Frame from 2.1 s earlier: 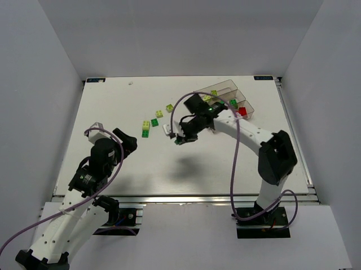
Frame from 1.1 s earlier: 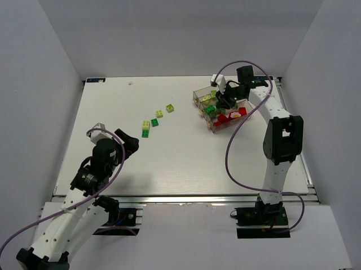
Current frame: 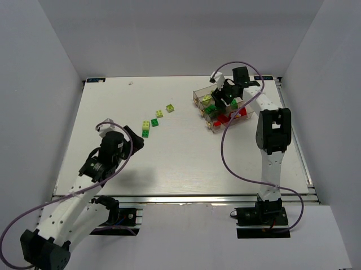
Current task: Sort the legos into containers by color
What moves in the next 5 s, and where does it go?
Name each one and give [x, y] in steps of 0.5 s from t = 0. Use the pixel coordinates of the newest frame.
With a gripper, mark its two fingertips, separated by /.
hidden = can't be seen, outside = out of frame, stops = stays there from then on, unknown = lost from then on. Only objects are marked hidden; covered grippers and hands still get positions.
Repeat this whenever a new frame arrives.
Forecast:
lime rectangular brick: [146, 125] hidden hidden [146, 126] [146, 126] [147, 126] [153, 122] [170, 119] [179, 119] stops
green flat plate: [146, 131] [146, 131] [146, 131] [146, 131] [146, 131] [146, 131] [154, 127] [174, 125] [183, 125] stops
left gripper: [143, 140]/[143, 146] [144, 127]/[151, 125] [139, 126]/[152, 126] [136, 126]/[152, 126] [139, 126]/[151, 126] [141, 126]/[151, 126] [149, 123]/[157, 121] [169, 121]/[172, 118] [179, 121]/[180, 118] stops
right gripper: [222, 110]/[213, 97] [235, 100]/[223, 92] [233, 113]/[220, 107] [231, 123]/[219, 117] [230, 123]/[218, 118] [230, 124]/[218, 119] [224, 130]/[210, 127] [207, 133]/[196, 132] [196, 132]/[189, 130] [189, 133]/[187, 128] [185, 133]/[185, 127]

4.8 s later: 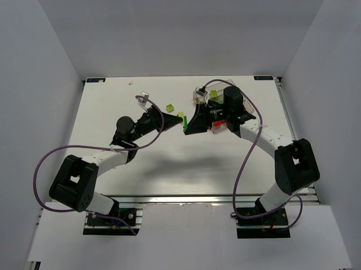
lime rectangular brick: [180, 118] [180, 118] [176, 116] [173, 118] [169, 126] [168, 128] [174, 120] [185, 107] [199, 94] hidden [204, 91]
green flat plate: [185, 124] [187, 122] [195, 116] [203, 99] hidden hidden hidden [227, 104] stops
left gripper: [182, 120]/[182, 118] [181, 120]/[181, 117] [177, 118]/[177, 116] [174, 121]/[174, 118] [171, 128]/[171, 125] [169, 131]/[169, 128] [176, 123]/[176, 120] [187, 111]/[187, 107] [200, 98]/[202, 94] [203, 95]/[206, 90] [203, 95]/[207, 89]
right gripper: [186, 134]/[186, 127] [186, 131]/[187, 126] [194, 125]/[195, 120] [205, 109]/[204, 104] [223, 109]/[219, 105] [224, 104]/[219, 100] [226, 104]/[220, 101] [234, 105]/[225, 100] [243, 109]/[231, 103] [241, 118]/[230, 112] [242, 119]/[231, 113]

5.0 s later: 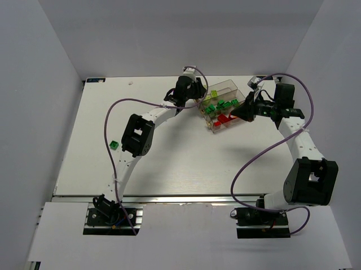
green square brick: hidden hidden [155, 122] [155, 122] [155, 122] hidden hidden [162, 116] [213, 103] [223, 101] [227, 103]
left gripper: [202, 95]/[206, 89] [195, 97]/[203, 89] [160, 107]/[163, 98] [136, 130]/[135, 121] [128, 142]/[126, 132] [125, 146]/[123, 137] [125, 149]/[123, 140] [130, 150]/[128, 142] [133, 148]/[131, 141] [134, 149]/[133, 141] [136, 150]/[134, 143]
right gripper: [242, 119]/[231, 113] [240, 125]/[226, 118] [212, 127]/[199, 123] [168, 127]/[158, 113] [156, 129]/[147, 113] [152, 133]/[144, 117] [154, 132]/[148, 119] [165, 121]/[161, 114] [215, 106]/[211, 102] [225, 103]/[219, 100] [229, 103]/[218, 103]

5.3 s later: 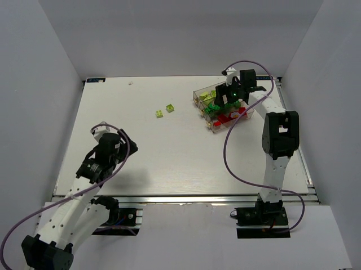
green square brick: hidden hidden hidden [114, 145] [115, 144] [150, 127] [185, 113] [210, 104] [209, 105] stops
left gripper: [137, 150]/[135, 143] [116, 154]/[130, 140] [107, 157]/[127, 138] [108, 153]/[123, 136] [111, 148]/[121, 138] [148, 129]/[154, 123] [182, 114]/[188, 109] [208, 105]/[213, 100] [204, 104]/[213, 98] [200, 103]/[213, 97] [175, 115]/[183, 107]
right gripper: [231, 103]/[217, 104] [230, 111]/[218, 108] [229, 116]/[218, 111] [229, 117]/[218, 112] [229, 117]/[217, 112] [231, 118]/[220, 112] [235, 119]/[224, 112] [239, 119]/[227, 112] [239, 122]/[227, 114] [239, 125]/[226, 117] [216, 118]/[205, 106]

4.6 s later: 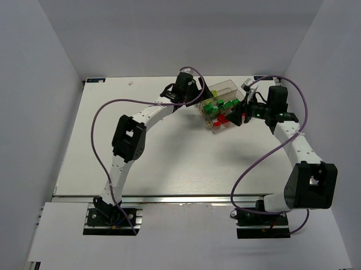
lime square brick: hidden hidden [170, 108] hidden [170, 108] hidden [186, 83] [199, 86] hidden [210, 97] [210, 97]
left gripper: [199, 102]/[213, 96] [168, 118]/[176, 110] [141, 133]/[142, 123] [134, 143]/[134, 134] [133, 145]/[134, 137] [133, 145]/[134, 137] [135, 146]/[136, 137] [138, 145]/[139, 137] [139, 145]/[140, 138] stops
right gripper: [239, 125]/[226, 117] [210, 116]/[200, 103] [184, 110]/[176, 93] [172, 115]/[165, 99] [171, 115]/[164, 101] [171, 113]/[166, 103] [181, 96]/[181, 88] [199, 91]/[199, 84] [210, 97]/[207, 91] [214, 99]/[205, 96] [207, 102]/[196, 100]

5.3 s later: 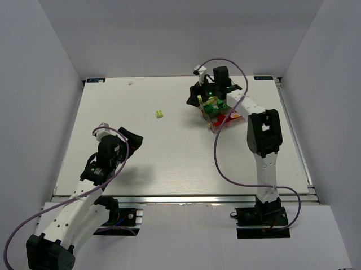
lime square brick: [159, 114] [159, 114] hidden hidden hidden hidden [203, 83] [215, 88] hidden [214, 93] [214, 93]
left gripper: [141, 145]/[143, 137] [140, 147]/[142, 139] [138, 149]/[139, 142] [138, 150]/[139, 143] [137, 151]/[138, 144] [137, 150]/[138, 143] [138, 148]/[139, 140] [138, 147]/[140, 140] [139, 148]/[140, 140] [140, 148]/[142, 141] [139, 145]/[142, 137]
right gripper: [197, 106]/[187, 102] [168, 115]/[160, 108] [161, 120]/[153, 105] [160, 120]/[153, 106] [159, 120]/[154, 111] [170, 114]/[165, 108] [206, 89]/[202, 83] [218, 94]/[213, 89] [218, 95]/[213, 90] [223, 95]/[212, 94] [224, 95]/[213, 89]

